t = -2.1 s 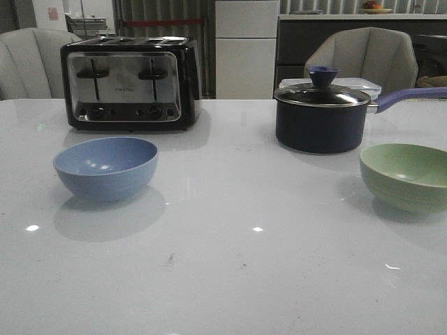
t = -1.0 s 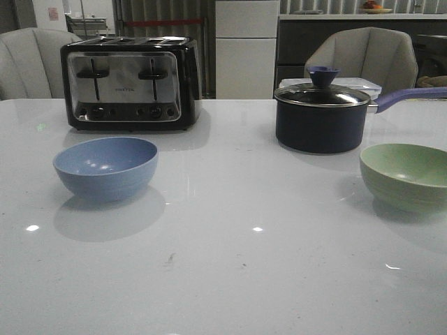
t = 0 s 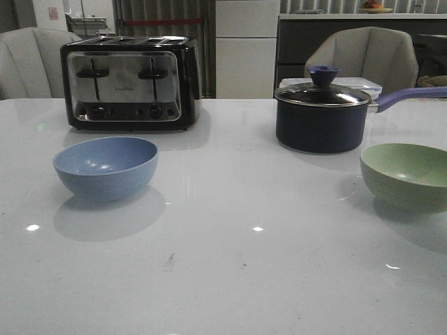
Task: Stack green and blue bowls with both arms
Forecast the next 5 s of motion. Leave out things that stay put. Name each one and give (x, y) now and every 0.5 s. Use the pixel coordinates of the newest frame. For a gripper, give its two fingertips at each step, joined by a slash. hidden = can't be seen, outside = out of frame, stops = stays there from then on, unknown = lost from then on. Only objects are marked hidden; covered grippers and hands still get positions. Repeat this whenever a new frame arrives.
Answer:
green bowl: (411, 178) (413, 178) (414, 179) (401, 171) (322, 148) (235, 212) (231, 219) stops
robot's left gripper: outside outside outside outside outside outside outside outside outside outside/(33, 116) (49, 160)/(88, 163)
robot's right gripper: outside outside outside outside (347, 137)/(361, 137) (273, 204)/(286, 202) (260, 197)/(288, 193) (291, 105)/(323, 100) (410, 103)/(441, 95) stops

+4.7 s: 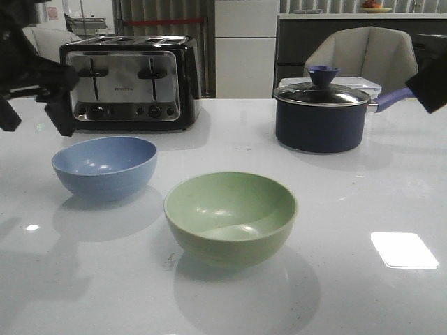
blue bowl: (105, 168) (105, 168) (103, 166) (134, 74) (215, 126) (234, 191) (233, 199) stops
robot's left gripper: (25, 133)/(67, 137) (55, 169)/(87, 171) (67, 165)/(76, 165) (95, 63)/(103, 64) (170, 105)/(178, 107) (192, 171)/(201, 173) (187, 166)/(210, 173) (110, 19)/(136, 23) outside outside outside
robot's right gripper: (411, 101)/(443, 93) (411, 102)/(443, 93) (411, 102)/(443, 93) (411, 102)/(443, 93) (411, 102)/(443, 93) (411, 102)/(443, 93) (411, 102)/(443, 93) (411, 102)/(443, 93) (419, 106)/outside outside outside

